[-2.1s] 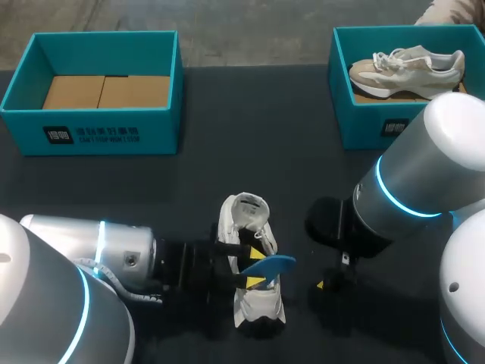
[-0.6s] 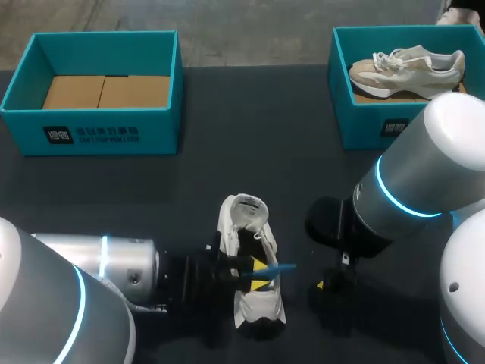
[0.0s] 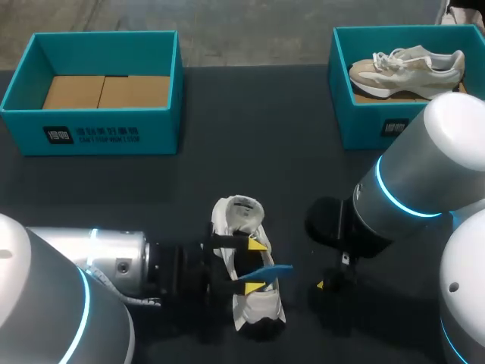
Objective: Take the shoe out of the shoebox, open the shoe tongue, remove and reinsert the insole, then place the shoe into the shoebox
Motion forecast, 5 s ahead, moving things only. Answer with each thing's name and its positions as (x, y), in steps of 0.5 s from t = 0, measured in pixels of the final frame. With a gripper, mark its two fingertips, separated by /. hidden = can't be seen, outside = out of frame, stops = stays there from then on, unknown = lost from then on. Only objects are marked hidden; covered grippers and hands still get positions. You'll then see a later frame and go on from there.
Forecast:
robot's left gripper: (266, 252)/(264, 282) (254, 247)/(250, 284) (228, 236)/(220, 269) (213, 239)/(207, 253) (210, 238)/(210, 239) (213, 234)/(212, 235) (216, 222)/(215, 223) (231, 228)/(230, 229) (239, 235)/(238, 235) (241, 249)/(240, 249) (242, 255)/(241, 255)
robot's right gripper: (323, 285)/(328, 244) (323, 285)/(328, 244) (323, 285)/(328, 244) (331, 286)/(333, 244) (369, 283)/(366, 241) (388, 279)/(383, 236) (411, 274)/(404, 232) (426, 264)/(416, 222) (433, 262)/(423, 220) stops

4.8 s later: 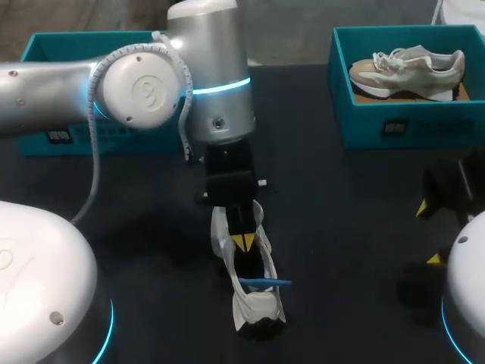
robot's left gripper: (246, 249)/(245, 249) (246, 270)/(246, 270) (250, 284)/(249, 284) (254, 290)/(253, 290) (255, 274)/(254, 274) (246, 279)/(245, 279) (249, 290)/(249, 290) (246, 266)/(246, 266) (247, 283)/(247, 283) (250, 286)/(249, 286) (244, 266)/(243, 266)

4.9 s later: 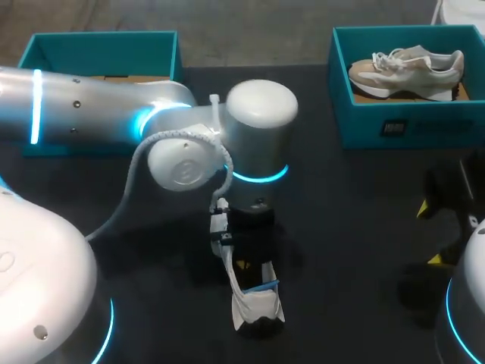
robot's left gripper: (243, 264)/(243, 265) (253, 276)/(252, 276) (261, 276)/(261, 276) (263, 278)/(262, 279) (259, 289)/(258, 289) (257, 291)/(257, 292) (252, 297)/(252, 297) (245, 272)/(244, 273) (252, 281)/(251, 282) (254, 303)/(254, 303) (249, 284)/(249, 284)

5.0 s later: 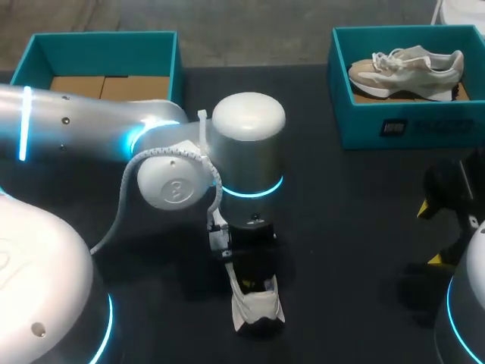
robot's left gripper: (249, 284)/(249, 284) (249, 276)/(248, 276) (256, 283)/(255, 283) (261, 297)/(261, 297) (257, 304)/(257, 304) (252, 289)/(252, 289) (250, 285)/(249, 285) (247, 300)/(246, 300) (252, 284)/(251, 284) (258, 298)/(257, 299) (261, 309)/(260, 309)

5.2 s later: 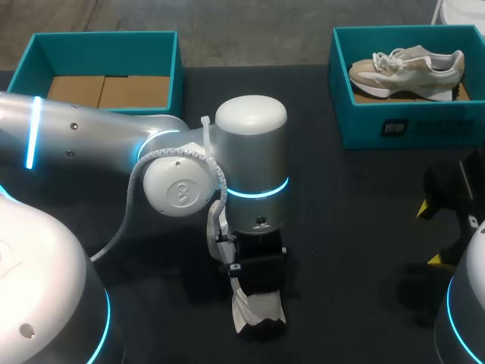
robot's left gripper: (261, 304)/(260, 304) (259, 288)/(258, 288) (268, 300)/(267, 300) (265, 307)/(264, 307) (267, 294)/(267, 294) (261, 306)/(261, 306) (262, 315)/(261, 315) (259, 312)/(259, 312) (251, 295)/(250, 295) (247, 310)/(247, 311) (249, 297)/(248, 297)

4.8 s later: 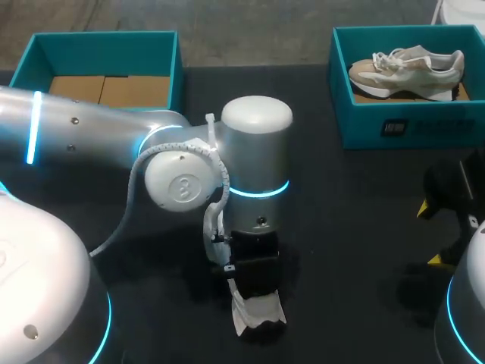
robot's left gripper: (249, 305)/(249, 306) (254, 290)/(253, 290) (260, 312)/(259, 312) (259, 304)/(258, 304) (251, 287)/(250, 288) (253, 283)/(252, 283) (252, 268)/(251, 268) (253, 277)/(252, 277) (247, 305)/(246, 305) (255, 304)/(255, 304) (260, 311)/(259, 312)

